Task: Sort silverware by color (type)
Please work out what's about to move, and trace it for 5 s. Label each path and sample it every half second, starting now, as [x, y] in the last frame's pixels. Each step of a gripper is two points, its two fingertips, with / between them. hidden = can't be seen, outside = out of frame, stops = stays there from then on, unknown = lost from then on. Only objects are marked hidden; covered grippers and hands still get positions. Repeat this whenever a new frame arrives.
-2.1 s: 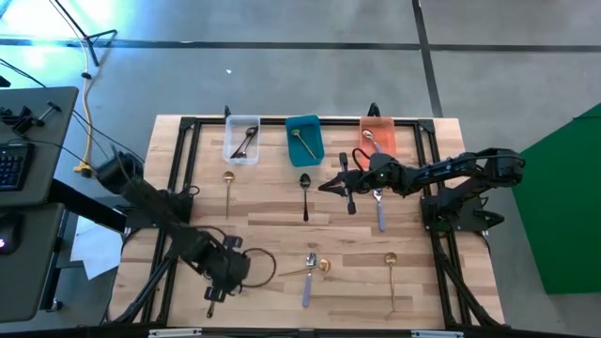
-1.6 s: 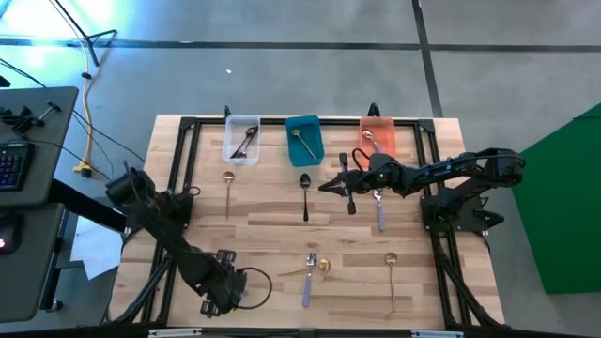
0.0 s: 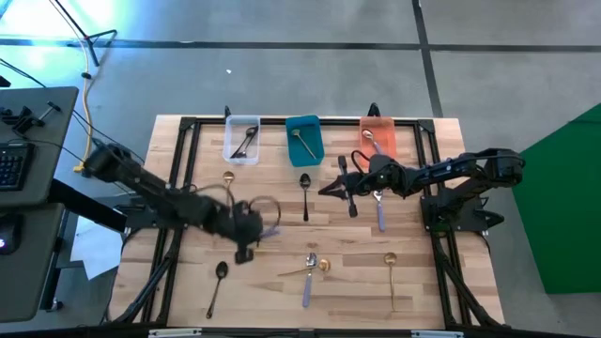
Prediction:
lavender-handled silver spoon: [263, 237] [283, 183] [283, 150] [288, 152] [290, 153] [291, 154] [308, 145] [353, 140] [373, 142] stops
robot's left gripper: [260, 235]/[260, 236] [284, 181]/[285, 182] [284, 149]/[284, 150] [291, 150]/[291, 151] [292, 154]/[292, 155] [292, 153]/[292, 154] stops
robot's right gripper: [318, 193]/[318, 193] [318, 183]/[318, 183] [318, 174]/[318, 172] [305, 175]/[306, 166] [289, 164]/[289, 154] [285, 160]/[285, 159] [298, 150]/[298, 150] [362, 142]/[362, 141] [376, 144]/[376, 144] [377, 148]/[378, 148] [376, 138]/[380, 136]

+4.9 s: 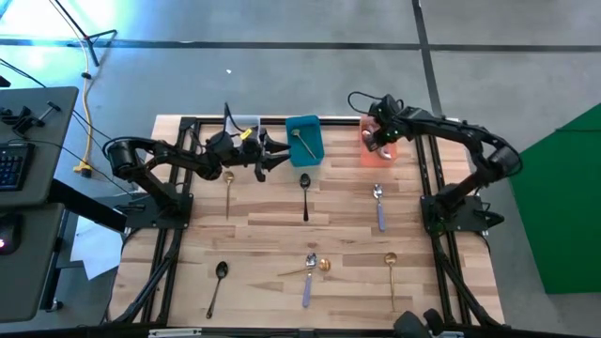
gold spoon: [307, 269] [307, 269] [307, 269] [307, 269] [307, 269] [314, 267] [322, 264] [324, 256] [316, 219] [307, 167] [302, 137]
lavender-handled silver spoon: [309, 280] [309, 280] [309, 280] [309, 280] [309, 280] [312, 279] [317, 277] stops
robot's left gripper: [291, 147]/[290, 155] [292, 164]/[291, 167] [296, 189]/[296, 189] [296, 190]/[296, 190] [296, 189]/[296, 189] [295, 190]/[295, 190] [295, 190]/[295, 190] [295, 189]/[295, 189] [279, 158]/[279, 158] [270, 143]/[270, 143] [269, 141]/[269, 141]
robot's right gripper: [377, 140]/[381, 138] [350, 151]/[350, 150] [323, 200]/[323, 200] [324, 257]/[324, 247] [317, 270]/[317, 258] [327, 267]/[326, 258] [329, 265]/[329, 263] [327, 262]/[327, 262] [317, 210]/[317, 210] [314, 150]/[314, 150] [308, 142]/[308, 142]

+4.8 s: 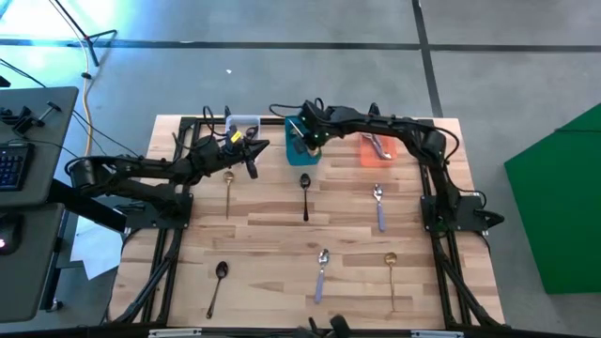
black spoon: [305, 195] [305, 195] [305, 195] [305, 195] [305, 195] [305, 195] [305, 195] [303, 195] [299, 194] [278, 174] [253, 150]
robot's left gripper: [269, 141]/[269, 141] [269, 141]/[269, 141] [270, 144]/[270, 144] [273, 158]/[273, 158] [290, 181]/[290, 181] [299, 179]/[303, 184] [301, 173]/[305, 179] [306, 179]/[308, 183] [309, 179]/[309, 179] [283, 152]/[283, 152] [249, 122]/[249, 122]
robot's right gripper: [308, 144]/[308, 144] [308, 143]/[309, 142] [306, 139]/[308, 137] [311, 162]/[311, 162] [332, 165]/[332, 165] stops

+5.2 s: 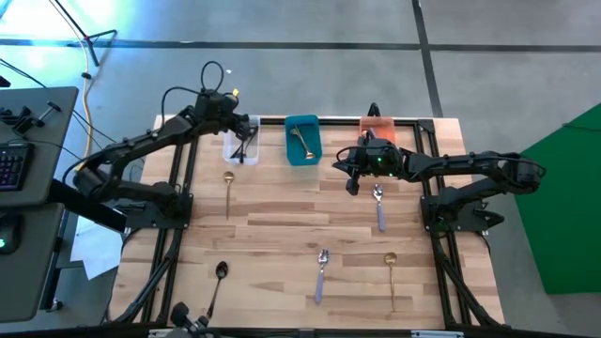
lavender-handled silver spoon: [379, 207] [379, 207] [379, 207] [379, 207] [379, 207] [379, 207] [379, 207] [379, 207] [380, 208] [381, 204] [377, 192]
robot's left gripper: [244, 117]/[244, 117] [247, 112]/[247, 112] [244, 112]/[244, 112] [247, 117]/[247, 117] [248, 119]/[251, 122] [266, 139]/[267, 140] [276, 169]/[276, 169] [273, 174]/[273, 174] stops
robot's right gripper: [333, 165]/[333, 165] [333, 165]/[333, 165] [333, 165]/[333, 165] [333, 165]/[333, 165] [333, 165]/[333, 165] [333, 165]/[333, 165] [333, 160]/[334, 160] [360, 183]/[366, 178] [378, 202]/[385, 200] [381, 203]/[385, 202] [373, 193]/[373, 193]

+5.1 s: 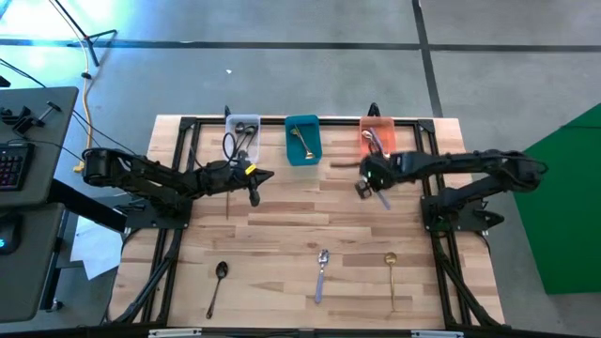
lavender-handled silver spoon: [377, 190] [374, 159] [373, 142] stops
gold spoon: [228, 193] [228, 193] [228, 193] [228, 193] [228, 193] [228, 193] [228, 193] [228, 193] [228, 193] [257, 168] [292, 138]
robot's left gripper: [274, 173]/[274, 173] [274, 174]/[274, 174] [274, 174]/[274, 174] [274, 172]/[274, 172] [271, 167]/[271, 167] [242, 169]/[243, 170] [218, 180]/[226, 183] [225, 185]/[233, 186] [228, 189]/[232, 191] [251, 192]/[251, 192] [297, 133]/[297, 133]
robot's right gripper: [371, 183]/[371, 183] [376, 129]/[376, 129] [373, 133]/[374, 133] [369, 132]/[373, 129] [355, 134]/[356, 134] [350, 154]/[350, 154] stops

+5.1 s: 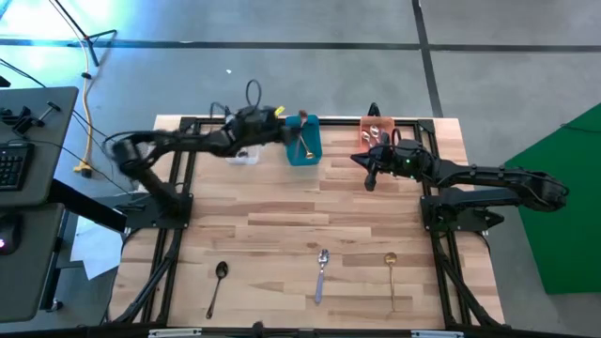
robot's left gripper: [302, 128]/[302, 128] [307, 122]/[307, 122] [302, 126]/[302, 126] [300, 132]/[301, 132] [298, 135]/[300, 137] [291, 172]/[291, 172] [280, 184]/[280, 184] [276, 183]/[276, 183] [276, 184]/[276, 184] [276, 190]/[276, 190] [276, 190]/[276, 190]
robot's right gripper: [351, 157]/[351, 157] [350, 159]/[350, 159] [350, 158]/[350, 158] [350, 158]/[350, 158] [350, 159]/[350, 159] [350, 159]/[350, 159] [338, 185]/[338, 185] [332, 247]/[328, 238] [327, 277]/[320, 269] [324, 276]/[318, 270] [321, 270]/[319, 267]

